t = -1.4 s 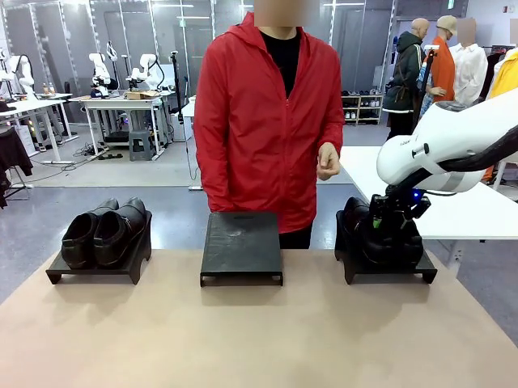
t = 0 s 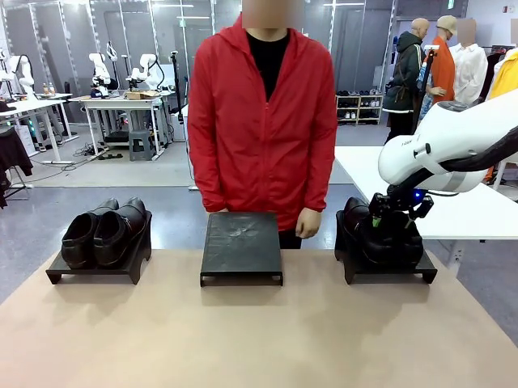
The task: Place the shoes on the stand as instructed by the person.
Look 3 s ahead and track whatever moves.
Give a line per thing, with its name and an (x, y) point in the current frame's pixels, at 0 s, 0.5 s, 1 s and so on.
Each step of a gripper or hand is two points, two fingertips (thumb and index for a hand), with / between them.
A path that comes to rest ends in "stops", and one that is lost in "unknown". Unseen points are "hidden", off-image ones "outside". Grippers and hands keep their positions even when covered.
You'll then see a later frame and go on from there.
human hand on the left: (226, 230)/(222, 236) (189, 231)/(185, 237) (188, 233)/(184, 239) (197, 237)/(193, 242) stops
human hand on the right: (297, 233)/(301, 238) (284, 232)/(284, 238) (280, 237)/(280, 242) (284, 240)/(288, 245) stops
robot's right gripper: (403, 226)/(376, 224) (409, 218)/(381, 214) (466, 219)/(444, 206) outside outside outside outside

